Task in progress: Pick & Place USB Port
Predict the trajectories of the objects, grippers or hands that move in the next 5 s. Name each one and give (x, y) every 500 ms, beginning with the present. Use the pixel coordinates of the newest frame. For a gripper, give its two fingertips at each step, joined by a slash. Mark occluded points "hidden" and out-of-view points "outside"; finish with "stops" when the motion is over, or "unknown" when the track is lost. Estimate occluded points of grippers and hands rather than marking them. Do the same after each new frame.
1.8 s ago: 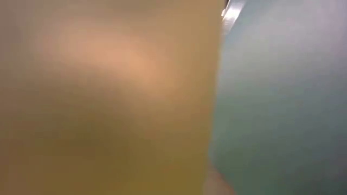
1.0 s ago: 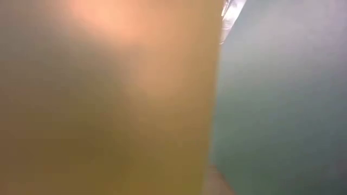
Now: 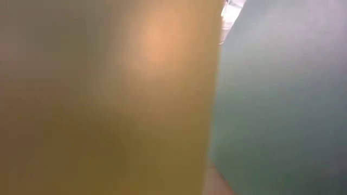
yellow translucent plastic bin: (106, 95) (92, 95) (78, 99) (78, 99) (78, 99) (89, 97) (107, 94) (110, 95) (124, 96) (154, 96) (151, 96)
black robot gripper: (54, 73)/(81, 73) (62, 73)/(89, 73) (62, 68)/(89, 68) (57, 35)/(87, 35) (57, 55)/(87, 55) (69, 65)/(96, 65) (89, 70)/(111, 70) (93, 71)/(115, 71) (100, 76)/(122, 76) (136, 73)/(158, 73) (138, 62)/(160, 62)

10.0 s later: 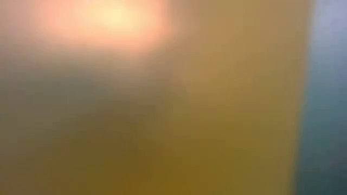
yellow translucent plastic bin: (151, 96) (151, 96) (151, 96) (151, 96) (151, 96) (145, 96) (129, 96) (112, 96) (107, 96) (105, 96) (104, 96)

